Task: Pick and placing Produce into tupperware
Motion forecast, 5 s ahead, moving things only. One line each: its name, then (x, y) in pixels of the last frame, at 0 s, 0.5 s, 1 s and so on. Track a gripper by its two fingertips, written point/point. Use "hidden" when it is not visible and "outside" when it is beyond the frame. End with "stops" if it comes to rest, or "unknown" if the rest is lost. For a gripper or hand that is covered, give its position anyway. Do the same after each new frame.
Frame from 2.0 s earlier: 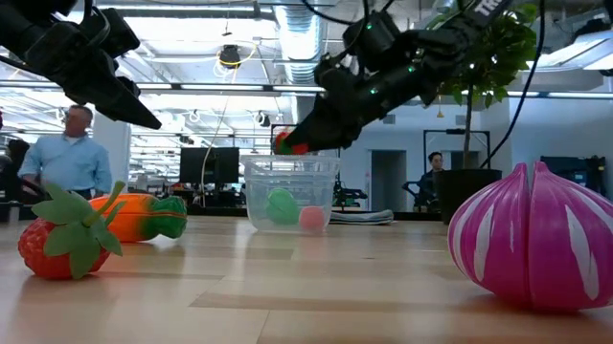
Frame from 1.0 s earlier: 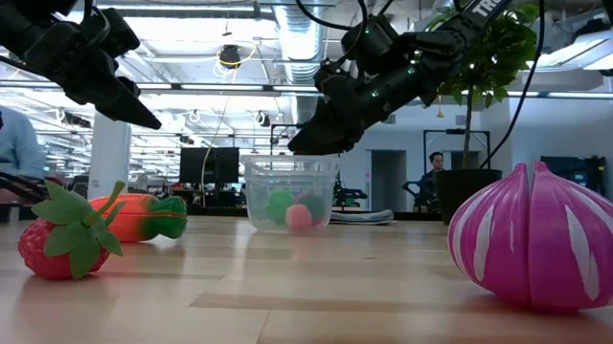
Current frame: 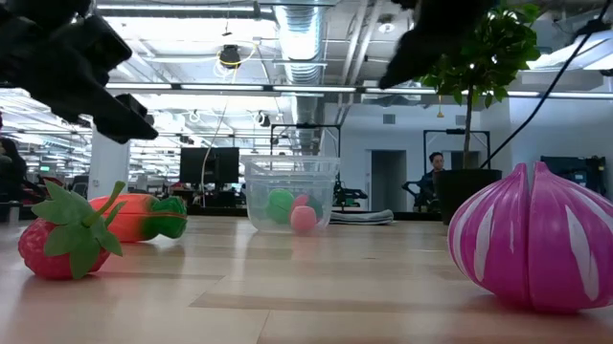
orange toy carrot: (134, 218) (134, 218) (134, 218) (134, 218) (134, 218) (134, 218) (134, 218) (135, 219) (136, 219) (140, 208) (146, 193)
robot's left gripper: (156, 132)/(130, 115) (169, 135)/(138, 121) (181, 156)/(147, 144) (174, 150)/(144, 135) (160, 191)/(126, 184) (156, 212)/(120, 207) (153, 220)/(116, 216) (152, 223)/(114, 221) (150, 241)/(109, 249) (150, 241)/(117, 249) (159, 214)/(132, 216)
robot's right gripper: (392, 71)/(382, 87) (459, 93)/(454, 97) (509, 120)/(502, 117) (523, 121)/(518, 119) (520, 106)/(516, 105) (519, 104)/(516, 106) (519, 104)/(516, 105) (517, 101)/(514, 104) stops

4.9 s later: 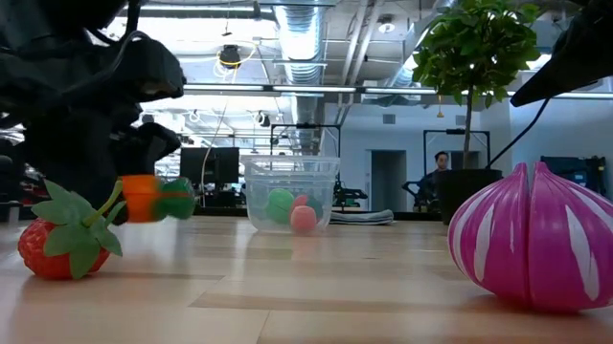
orange toy carrot: (144, 200) (166, 162) (222, 124) (264, 108) (283, 108) (293, 133) (302, 158) (302, 177) (302, 196) (303, 211) (303, 211)
small pink round toy fruit: (304, 219) (304, 219) (304, 219) (304, 219) (304, 219) (304, 219) (304, 219) (290, 218) (277, 217) (266, 216) (266, 216)
robot's left gripper: (155, 219)/(127, 222) (187, 177)/(169, 178) (242, 134)/(238, 135) (278, 115)/(278, 115) (295, 111)/(300, 106) (315, 153)/(322, 150) (305, 168)/(314, 165) (304, 167)/(315, 165) (305, 141)/(307, 132) (241, 124)/(225, 109) (176, 138)/(144, 118)

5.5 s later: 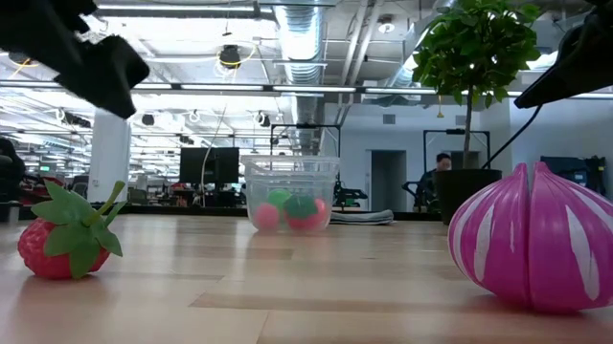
robot's left gripper: (130, 112)/(75, 73) (98, 180)/(17, 153) (99, 176)/(17, 146) (99, 175)/(16, 142) (94, 204)/outside (105, 218)/(11, 210) (112, 223)/(21, 217) (121, 220)/(33, 217) (123, 230)/(27, 230) (126, 234)/(29, 233) (131, 236)/(35, 236)

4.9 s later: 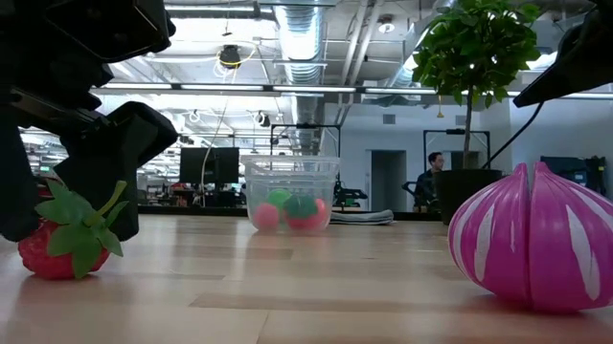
red toy raspberry with leaves and stem: (71, 237) (71, 237) (71, 237) (78, 237) (86, 236) (100, 212) (126, 151) (183, 87) (219, 64) (244, 62) (261, 80)
robot's left gripper: (131, 235)/(36, 235) (125, 238)/(22, 237) (140, 280)/(23, 302) (115, 281)/outside (99, 280)/outside (89, 272)/(19, 287) (138, 187)/(100, 189) (208, 104)/(189, 105) (240, 80)/(232, 85) (259, 78)/(256, 81) (271, 99)/(270, 97)
robot's right gripper: (522, 101)/(516, 103) (522, 101)/(516, 103) (522, 101)/(516, 103) (522, 101)/(517, 104) (523, 101)/(517, 104) (523, 101)/(517, 104) (523, 100)/(517, 104) (523, 100)/(517, 104) (544, 90)/(530, 98) (564, 78)/(541, 91) (567, 75)/(543, 90)

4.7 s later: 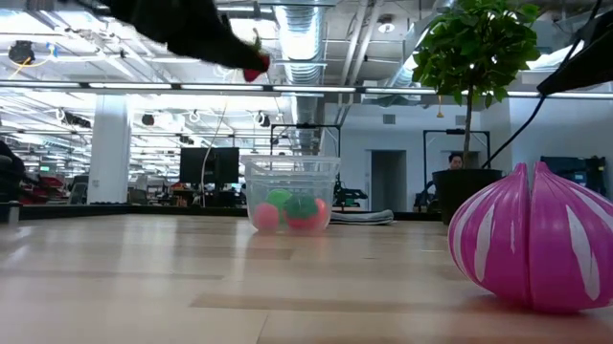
red toy raspberry with leaves and stem: (254, 61) (265, 92) (279, 127) (282, 137) (286, 147) (291, 172) (294, 202) stops
robot's left gripper: (267, 70)/(265, 69) (278, 98)/(278, 96) (291, 132)/(292, 128) (303, 157)/(304, 154) (302, 157)/(304, 153) (301, 159)/(304, 153) (298, 142)/(294, 128) (196, 163)/(179, 146) (139, 167)/(109, 154) (68, 138)/(37, 113) outside
robot's right gripper: (564, 76)/(541, 91) (565, 75)/(542, 89) (562, 73)/(540, 87) (562, 73)/(540, 87) (562, 73)/(540, 87) (562, 73)/(540, 87) (562, 73)/(540, 87) (559, 74)/(538, 88) (563, 72)/(540, 88) (556, 110)/(537, 117) (554, 110)/(535, 116)

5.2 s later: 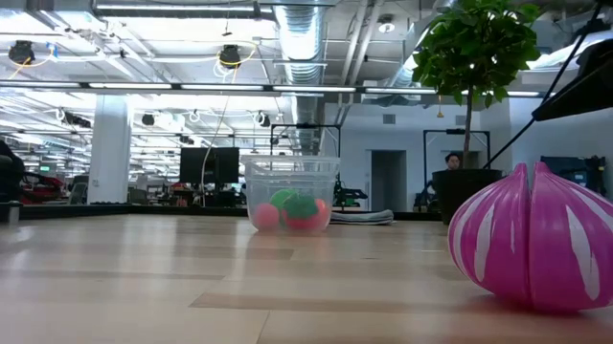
robot's right gripper: (553, 109)/(535, 116) (538, 105)/(521, 111) (566, 96)/(535, 112) outside/(560, 92) outside/(569, 94) outside/(571, 92) outside/(571, 92) outside/(571, 91) outside/(572, 90) stops

